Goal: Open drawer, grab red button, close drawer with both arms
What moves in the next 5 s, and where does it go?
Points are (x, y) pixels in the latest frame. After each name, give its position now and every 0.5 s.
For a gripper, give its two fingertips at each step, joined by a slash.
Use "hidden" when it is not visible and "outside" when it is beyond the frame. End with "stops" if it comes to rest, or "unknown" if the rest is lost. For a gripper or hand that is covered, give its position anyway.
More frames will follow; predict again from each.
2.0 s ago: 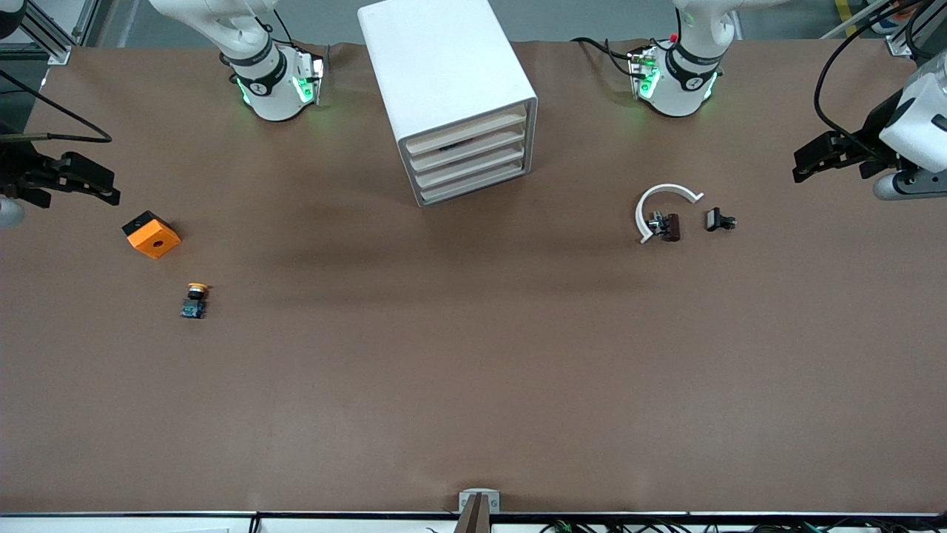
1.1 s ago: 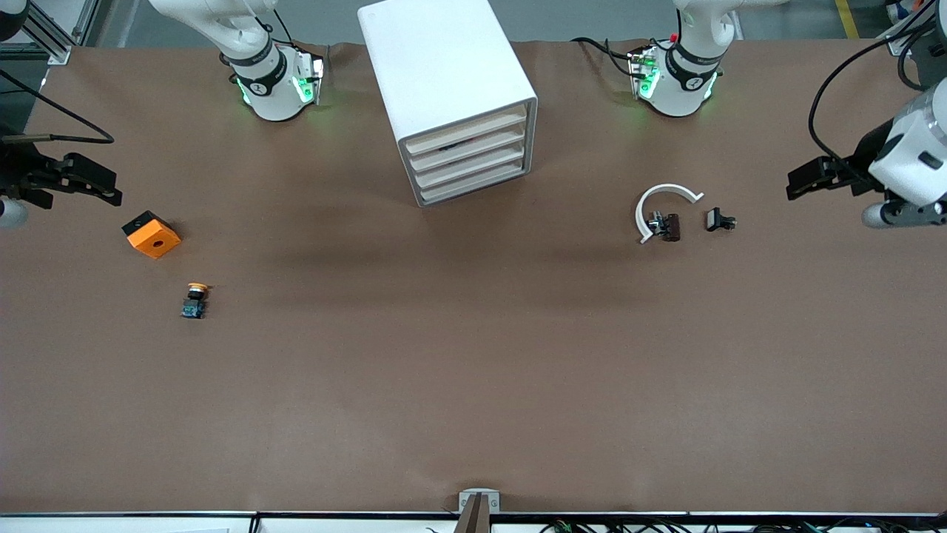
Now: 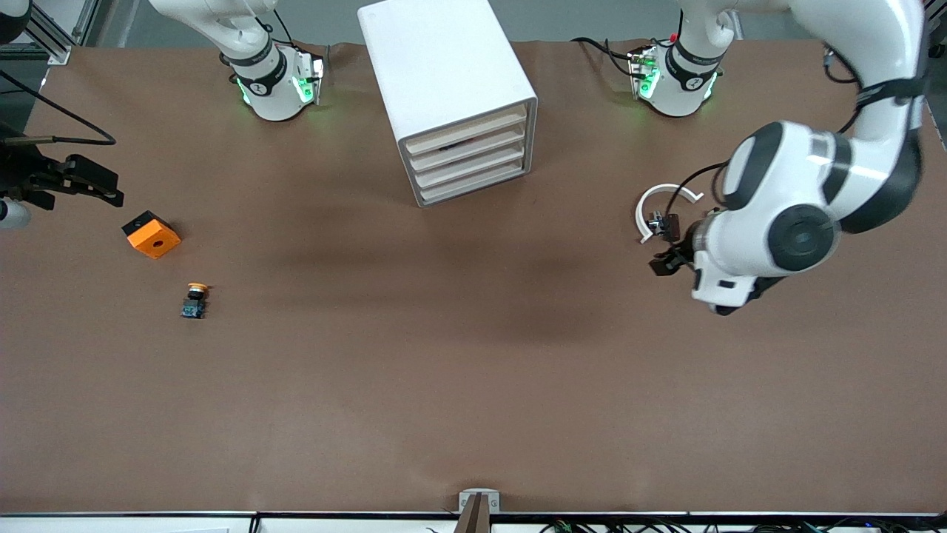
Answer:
red push button: hidden hidden hidden hidden hidden hidden hidden (460, 152) (473, 177) (479, 194) (479, 198)
white drawer: (454, 114) (454, 114) (454, 114) (454, 114) (454, 114) (454, 114) (454, 114) (458, 123) (471, 153) (478, 169) (479, 173)
robot's left gripper: (662, 258)/(703, 231) (605, 256)/(633, 221) (564, 227)/(576, 188) (527, 202)/(530, 167) (497, 181)/(499, 148) (482, 163)/(484, 139) (482, 152)/(482, 142) (484, 153)/(484, 148) (503, 189)/(503, 184) (511, 208)/(510, 202) (523, 238)/(520, 209)
robot's right gripper: (57, 204)/(120, 201) (57, 204)/(120, 201) (57, 204)/(120, 201) (58, 204)/(121, 201) (63, 206)/(127, 202) (63, 206)/(127, 202) (64, 206)/(127, 203) (69, 207)/(132, 203) (102, 215)/(165, 207) (147, 214)/(209, 210) (203, 207)/(256, 227)

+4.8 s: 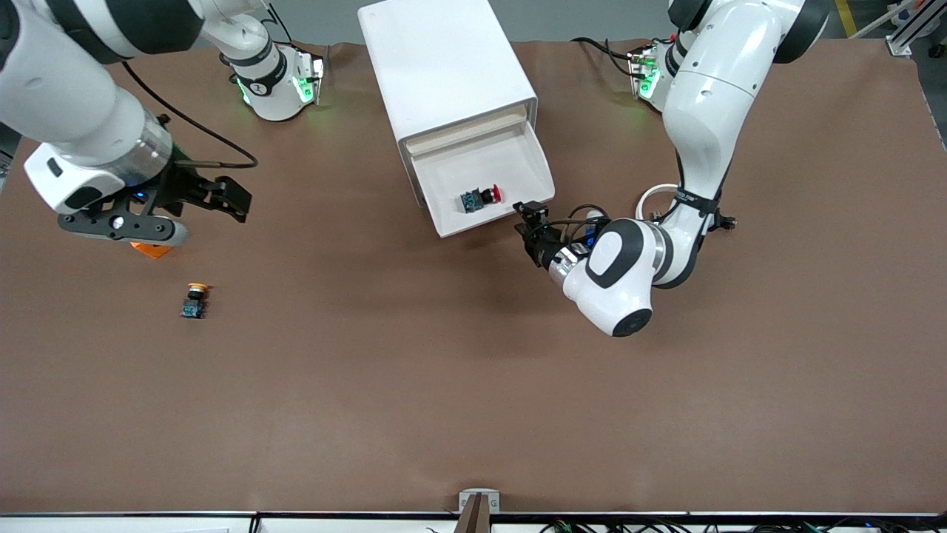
robot's left gripper: (517, 223)/(515, 205) (545, 261)/(540, 224) (593, 282)/(585, 240) (648, 281)/(638, 231) (680, 283)/(690, 231) (684, 282)/(713, 237) (682, 281)/(715, 239) (679, 285)/(713, 244) (682, 285)/(715, 243) (685, 285)/(718, 243) (688, 285)/(723, 244)
robot's right gripper: (182, 211)/(241, 216) (230, 209)/(279, 233) (293, 204)/(335, 235) (334, 194)/(364, 234) (394, 201)/(414, 244) (435, 198)/(457, 237) (446, 195)/(469, 232) (455, 182)/(476, 219) (455, 180)/(476, 216) (457, 183)/(478, 218) (460, 188)/(476, 216)

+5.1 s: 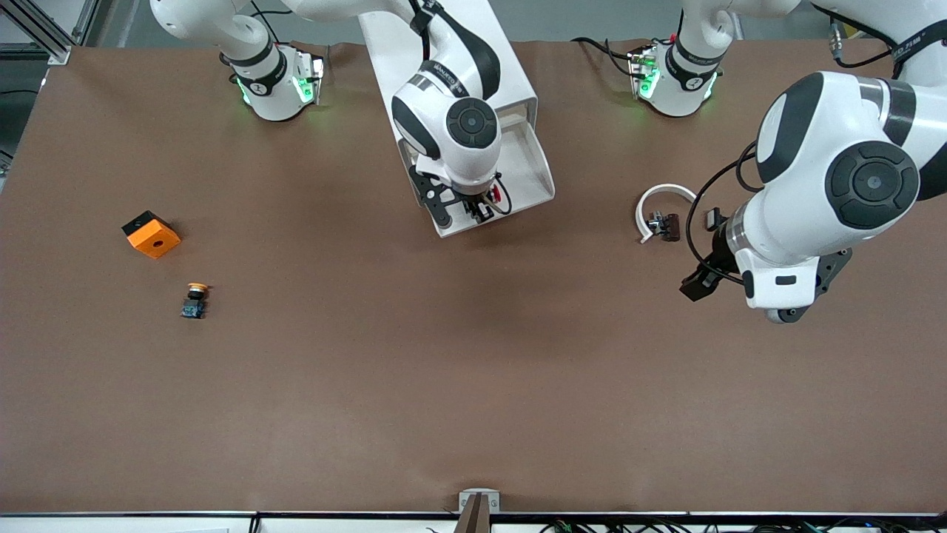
red push button: (479, 198) (479, 198) (478, 204) (441, 204) (360, 222) (276, 250) (237, 296) (214, 328) (226, 326) (240, 317) (243, 309)
white drawer: (479, 173) (479, 173) (479, 173) (479, 173) (479, 173) (479, 173) (479, 173) (479, 173) (478, 171) (471, 159) (462, 134)
robot's left gripper: (688, 284)/(723, 243) (688, 284)/(724, 243) (688, 284)/(723, 243) (688, 284)/(723, 243) (683, 283)/(718, 242) (625, 286)/(662, 253) (561, 279)/(599, 254) (513, 258)/(551, 241) (496, 237)/(534, 222) (480, 216)/(517, 201) (464, 188)/(500, 175)
robot's right gripper: (462, 191)/(475, 214) (464, 195)/(473, 210) (461, 201)/(469, 217) (421, 200)/(432, 217) (348, 217)/(365, 231) (256, 265)/(276, 274) (204, 315)/(226, 317) (201, 347)/(221, 346) (214, 341)/(232, 339) (228, 330)/(246, 329) (231, 321)/(249, 319)

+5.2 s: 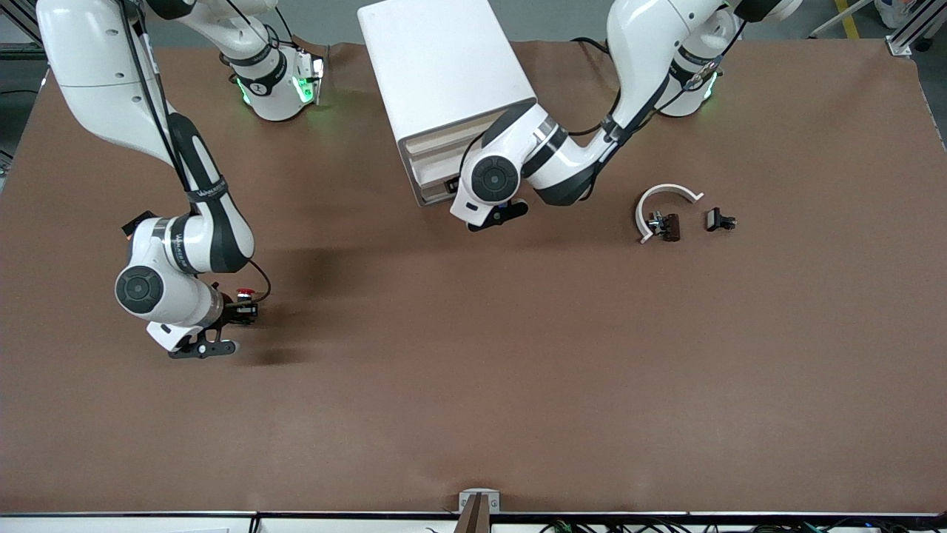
robot's left gripper: (459, 181)/(495, 167) (450, 169)/(486, 154) (479, 219)/(515, 200) (561, 287)/(598, 264) (665, 333)/(697, 299) (743, 322)/(780, 290) (793, 279)/(846, 259) (818, 211)/(878, 198) (800, 172)/(859, 167) (782, 169)/(842, 167) (774, 169)/(833, 168)
robot's right gripper: (232, 319)/(249, 318) (234, 319)/(251, 317) (220, 320)/(258, 317) (194, 308)/(237, 305) (137, 316)/(189, 314) (94, 273)/(153, 271) (73, 230)/(134, 228) (58, 213)/(121, 213) stops

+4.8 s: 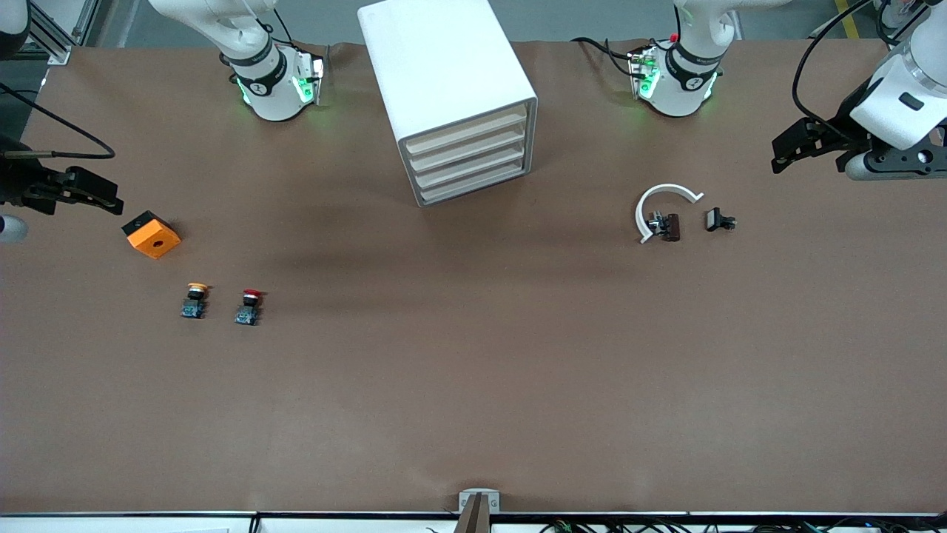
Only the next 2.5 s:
robot's left gripper: (775, 169)/(835, 168) (773, 172)/(832, 170) (783, 188)/(842, 186) (804, 192)/(865, 188) (803, 185)/(865, 181) (802, 184)/(863, 180)

